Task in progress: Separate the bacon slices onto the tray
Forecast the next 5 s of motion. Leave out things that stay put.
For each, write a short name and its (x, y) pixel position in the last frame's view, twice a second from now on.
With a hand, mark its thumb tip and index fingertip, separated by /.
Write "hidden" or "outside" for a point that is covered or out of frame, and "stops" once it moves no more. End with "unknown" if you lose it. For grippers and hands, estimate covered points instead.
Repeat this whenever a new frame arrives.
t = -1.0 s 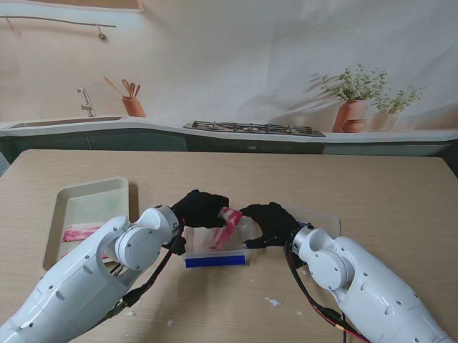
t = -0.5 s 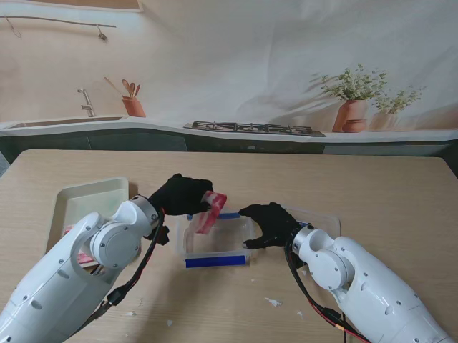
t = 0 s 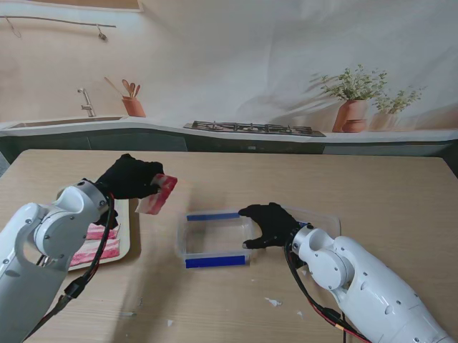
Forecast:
bacon slice: (157, 194) (115, 201) (94, 210) (88, 214) (88, 216) (95, 215) stops
left hand: (158, 189)/(162, 175) (118, 195)/(127, 182) (100, 204)/(111, 192) (102, 207)/(110, 200) (105, 210)/(115, 204) (108, 205)/(118, 195) (112, 204)/(125, 177) (135, 203)/(145, 169) (170, 202)/(172, 167) (192, 210)/(188, 173) (194, 218)/(189, 180)
right hand: (243, 244)/(238, 212) (242, 245)/(237, 213) (242, 245)/(236, 213) (241, 246)/(235, 214) (240, 247)/(235, 214) (240, 247)/(235, 214) (240, 247)/(235, 214) (241, 247)/(235, 214) (241, 247)/(234, 214) (237, 241)/(232, 206) (236, 230)/(234, 194)

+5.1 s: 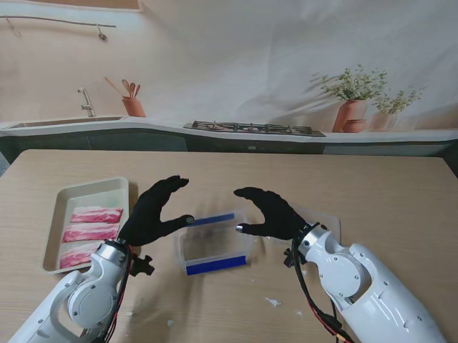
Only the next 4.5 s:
left hand: (193, 219)/(188, 181) (195, 224)/(191, 185) stops
right hand: (236, 228)/(234, 192) (235, 222)/(234, 189) (233, 222)/(233, 191) (233, 220)/(234, 189) (234, 218)/(235, 187) (235, 216)/(236, 186) (236, 215)/(239, 184) (240, 211)/(243, 181) (240, 211)/(242, 179) (243, 210)/(245, 180)

